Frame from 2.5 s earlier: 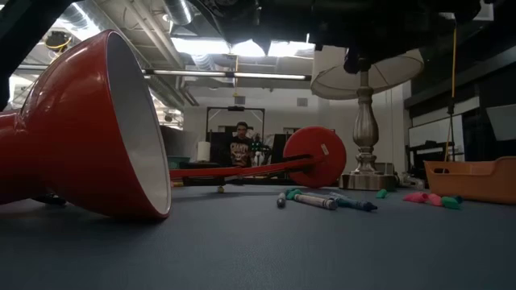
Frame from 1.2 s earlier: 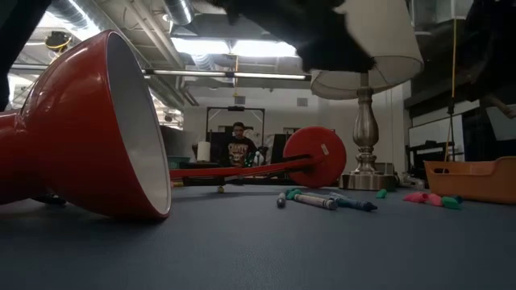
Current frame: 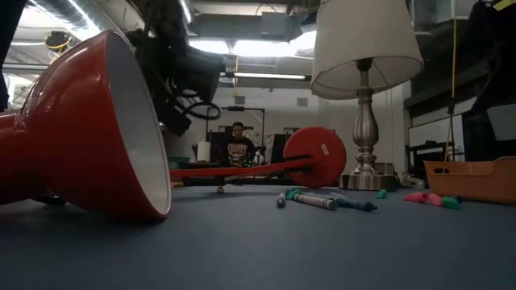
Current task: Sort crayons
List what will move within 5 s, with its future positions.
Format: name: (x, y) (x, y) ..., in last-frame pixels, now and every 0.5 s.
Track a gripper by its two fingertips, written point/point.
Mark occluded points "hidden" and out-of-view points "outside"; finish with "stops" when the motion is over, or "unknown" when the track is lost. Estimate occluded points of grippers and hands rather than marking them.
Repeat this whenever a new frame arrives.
robot's left gripper: (115, 172)/(109, 172) (107, 190)/(101, 190) (109, 193)/(104, 194) (108, 193)/(107, 193) (135, 161)/(135, 161) (143, 123)/(142, 123) (109, 138)/(109, 138) (109, 151)/(110, 152) (111, 151)/(114, 152) stops
robot's right gripper: (479, 108)/(475, 111) (474, 103)/(470, 108) (441, 64)/(441, 77) (402, 52)/(406, 69) (347, 108)/(358, 121) (322, 129)/(333, 141) (319, 154)/(332, 164) (320, 155)/(332, 165) (325, 153)/(337, 162) (320, 147)/(335, 154) (328, 197)/(345, 201)

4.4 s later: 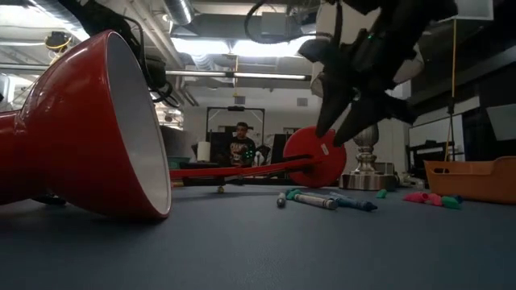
teal crayon: (342, 197) (342, 197) (343, 197) (348, 196) (340, 184) hidden hidden hidden hidden hidden hidden
robot's left gripper: (112, 150)/(115, 152) (113, 151)/(116, 152) (113, 151)/(116, 152) (113, 151)/(116, 152) (123, 136)/(127, 135) (171, 100)/(170, 92) (221, 23)/(216, 12) outside outside outside outside
robot's right gripper: (318, 138)/(333, 146) (328, 192)/(345, 196) (334, 202)/(346, 205) (340, 203)/(342, 204) (331, 185)/(333, 186) (265, 79)/(266, 80) (248, 9)/(249, 11) outside outside outside outside

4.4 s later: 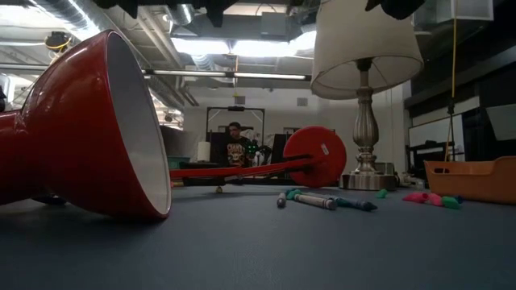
robot's left gripper: outside outside outside (241, 38)/(241, 37) (162, 128)/(162, 128) (107, 135)/(107, 135) (101, 135)/(104, 138) (157, 134)/(161, 133) (177, 148)/(180, 147) (168, 173)/(172, 174) (160, 172)/(164, 174)
robot's right gripper: outside outside outside outside/(240, 4) (257, 86)/(262, 90) (274, 110)/(279, 113) stops

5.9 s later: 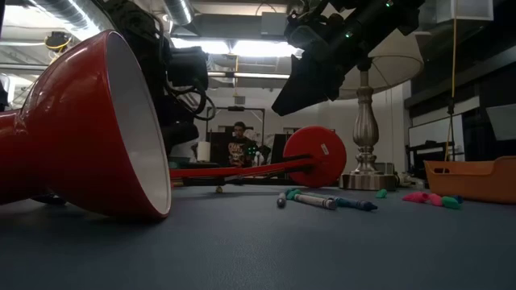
yellow crayon: (172, 184) (172, 184) (170, 184) (168, 184) (184, 172) (230, 135) (279, 77) (280, 72) (281, 65) stops
robot's left gripper: (159, 171)/(164, 173) (155, 181)/(160, 184) (157, 186)/(160, 187) (158, 187)/(158, 187) (167, 174)/(167, 174) (221, 140)/(221, 140) (267, 85)/(267, 85) (268, 81)/(268, 81) (274, 67)/(274, 67) stops
robot's right gripper: (274, 110)/(279, 113) (274, 110)/(279, 113) (274, 110)/(279, 114) (274, 110)/(279, 114) (282, 79)/(285, 86) (288, 70)/(292, 76) (285, 67)/(294, 76) (285, 66)/(293, 75) (277, 53)/(285, 64) (277, 53)/(281, 58) (275, 50)/(277, 52)

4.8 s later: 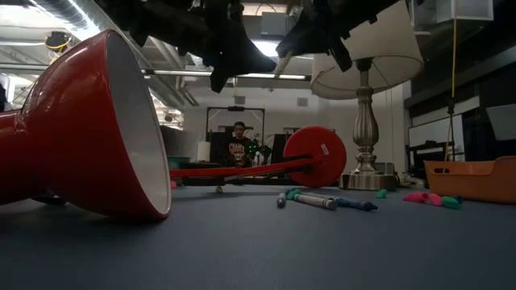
yellow crayon: (283, 64) (284, 59) (440, 65) hidden hidden hidden hidden hidden hidden hidden hidden
robot's left gripper: (274, 68)/(274, 67) (273, 71)/(274, 65) (266, 83)/(268, 77) (266, 84)/(268, 78) (266, 84)/(268, 78) (266, 84)/(268, 78) (263, 84)/(264, 78) (214, 73)/(212, 68) (190, 89)/(188, 84) stops
robot's right gripper: (278, 53)/(278, 54) (275, 48)/(275, 50) (377, 57)/(377, 61) outside outside outside (394, 81)/(396, 91) (351, 128)/(356, 137) (333, 164)/(346, 175) (345, 207)/(357, 211) (357, 214)/(365, 214)

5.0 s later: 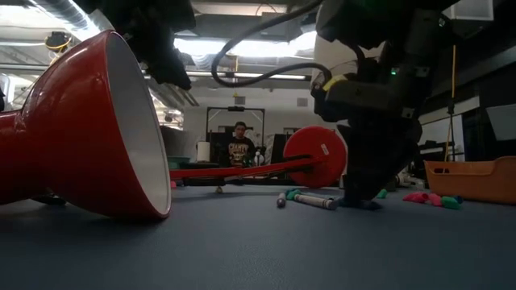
dark blue crayon: (345, 201) (353, 202) (359, 202) (359, 192) (326, 126) (248, 23) (244, 3) (242, 3) stops
gray crayon: (281, 200) (256, 207) (235, 213) stops
white-wrapped crayon: (314, 201) (305, 202) (298, 203) stops
light blue crayon: (322, 198) (313, 194) (306, 190) (308, 191) (312, 195) stops
robot's left gripper: (190, 88)/(188, 84) (190, 88)/(188, 84) (192, 86)/(190, 81) (195, 46)/(191, 38) (196, 47)/(192, 40) (220, 11)/(217, 1) outside outside outside outside outside
robot's right gripper: (357, 214)/(365, 214) (367, 216)/(367, 216) (366, 216)/(367, 216) (371, 202)/(372, 202) (329, 137)/(330, 138) (245, 17)/(246, 19) outside outside outside stops

